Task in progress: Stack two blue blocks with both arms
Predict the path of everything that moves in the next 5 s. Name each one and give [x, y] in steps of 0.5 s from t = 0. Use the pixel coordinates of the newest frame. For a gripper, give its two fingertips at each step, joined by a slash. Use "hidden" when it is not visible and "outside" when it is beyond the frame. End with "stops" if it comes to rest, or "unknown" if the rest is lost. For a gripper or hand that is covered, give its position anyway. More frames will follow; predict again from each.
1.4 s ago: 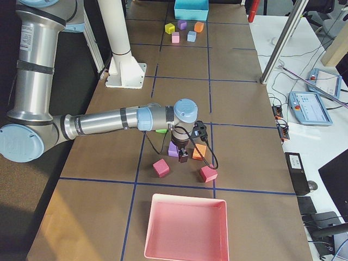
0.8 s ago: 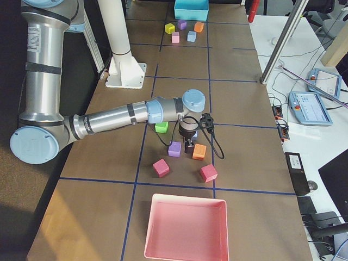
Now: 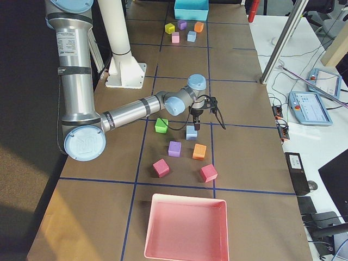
light blue block: [191, 133] [192, 132] [192, 131] [193, 131] [196, 102] [197, 85] [195, 79] [194, 74] stops
left gripper: [197, 130]/[197, 126] [196, 132]/[196, 127] [195, 133]/[195, 127] [194, 135]/[194, 128] [196, 105]/[196, 100] [196, 88]/[196, 83] [194, 81]/[195, 76] [193, 75]/[194, 71] [206, 82]/[207, 79] [206, 103]/[206, 100] [187, 144]/[187, 141]

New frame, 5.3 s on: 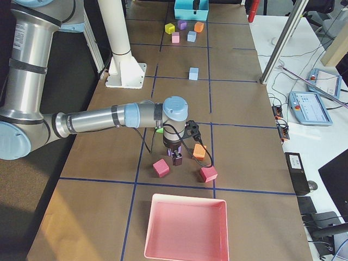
light blue block: [191, 36] [191, 36] [191, 36] [192, 37] [192, 38] [193, 49] [195, 60] [195, 65] stops
right gripper: [195, 14]/[195, 11] [193, 25]/[194, 21] [192, 35]/[192, 31] [191, 39]/[192, 34] [191, 42]/[192, 37] [193, 52]/[193, 47] [194, 63]/[195, 57] [194, 68]/[195, 63] [195, 65]/[195, 59] [196, 56]/[196, 51] [196, 41]/[197, 38]

